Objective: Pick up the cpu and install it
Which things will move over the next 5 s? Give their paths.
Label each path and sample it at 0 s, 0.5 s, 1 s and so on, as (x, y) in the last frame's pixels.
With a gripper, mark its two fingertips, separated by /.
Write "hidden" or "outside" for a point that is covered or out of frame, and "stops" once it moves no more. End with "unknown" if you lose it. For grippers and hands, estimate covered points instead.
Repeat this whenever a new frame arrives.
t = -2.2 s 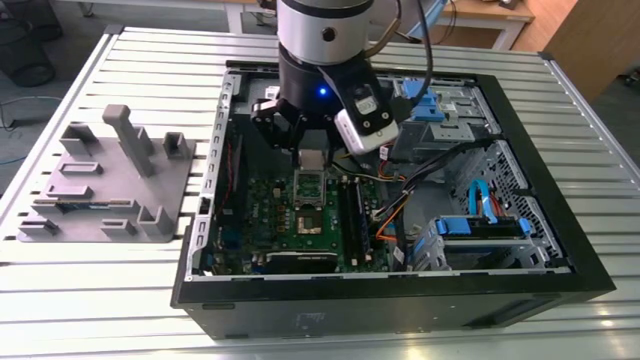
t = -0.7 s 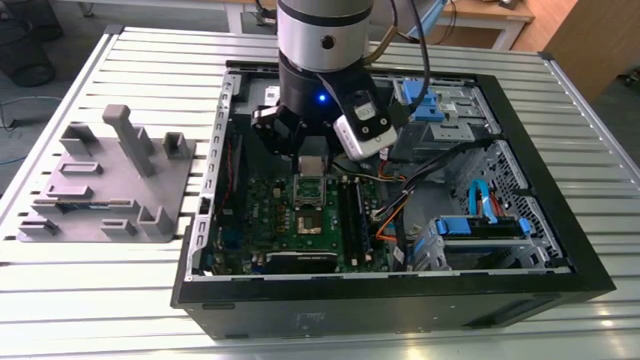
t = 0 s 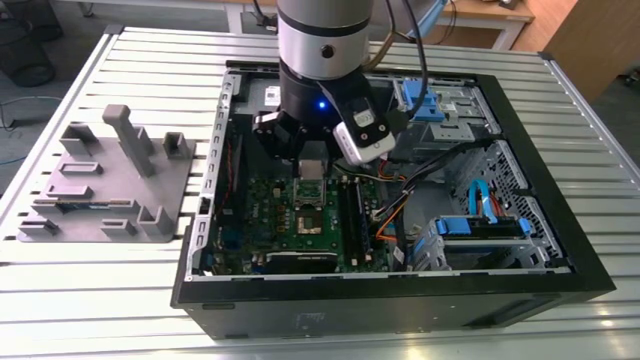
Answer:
silver square CPU chip: (311, 169) (312, 172) (312, 173) (311, 174) (311, 175) (311, 177) (311, 179) (311, 181) (311, 183) stops
gripper: (331, 182)/(303, 184) (332, 184)/(304, 186) (332, 186)/(304, 188) (332, 188)/(304, 190) (332, 188)/(304, 190) (332, 189)/(304, 191) (332, 192)/(304, 194) (332, 194)/(305, 196) (331, 196)/(304, 198) (331, 200)/(304, 202) (331, 203)/(304, 205)

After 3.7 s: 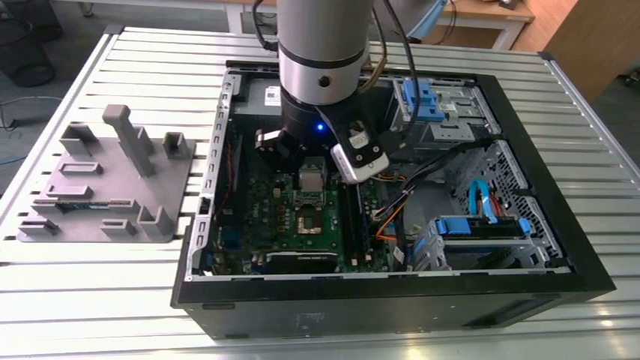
silver square CPU chip: (311, 182) (311, 184) (311, 186) (310, 188) (310, 190) (310, 193) (310, 196) (310, 199) (310, 202) (310, 205) (309, 207)
gripper: (331, 195)/(304, 197) (331, 197)/(304, 199) (331, 202)/(304, 204) (331, 203)/(304, 205) (331, 203)/(304, 205) (331, 204)/(304, 207) (331, 208)/(304, 210) (331, 212)/(305, 214) (331, 216)/(305, 218) stops

